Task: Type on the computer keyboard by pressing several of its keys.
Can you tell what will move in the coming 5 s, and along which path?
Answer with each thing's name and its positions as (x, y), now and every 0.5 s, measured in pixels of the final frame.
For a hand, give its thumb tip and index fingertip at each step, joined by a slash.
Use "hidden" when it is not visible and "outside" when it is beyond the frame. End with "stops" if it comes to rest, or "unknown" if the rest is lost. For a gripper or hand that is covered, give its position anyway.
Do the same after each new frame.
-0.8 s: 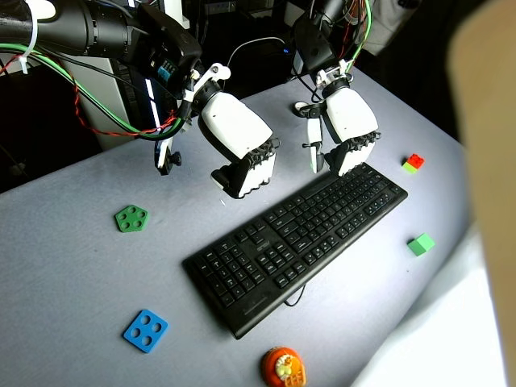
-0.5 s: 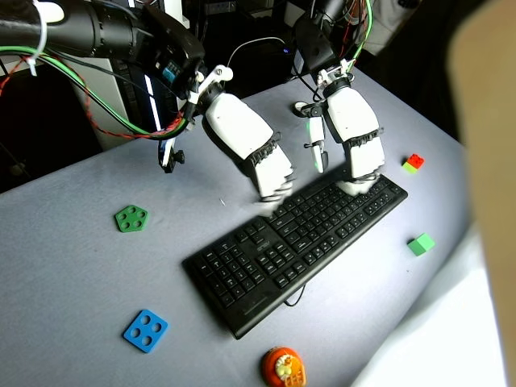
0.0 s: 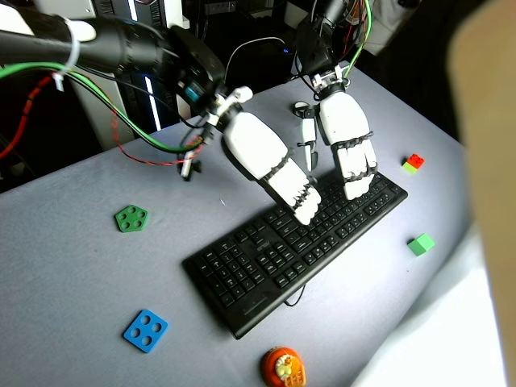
left robot hand: (282, 181)/(315, 206) (305, 185)/(339, 208) (305, 185)/(335, 209) (306, 186)/(336, 209) (308, 187)/(334, 209) (307, 189)/(334, 210) (311, 182)/(344, 209) (311, 167)/(349, 198) (306, 152)/(348, 185) stops
right robot hand: (310, 169)/(349, 198) (320, 173)/(352, 201) (321, 172)/(348, 200) (321, 170)/(346, 199) (322, 169)/(342, 199) (323, 171)/(346, 199) (326, 170)/(356, 199) (325, 167)/(361, 198) (321, 165)/(357, 198) (320, 171)/(355, 204) (318, 177)/(352, 210)

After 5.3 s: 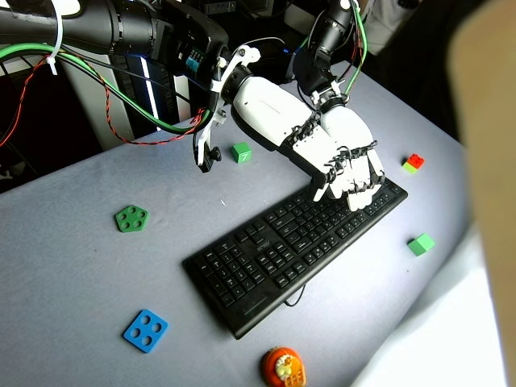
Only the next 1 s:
left robot hand: (306, 148)/(349, 184) (305, 145)/(347, 175) (295, 148)/(313, 169)
right robot hand: (319, 177)/(353, 210) (331, 173)/(369, 206) (339, 165)/(369, 193)

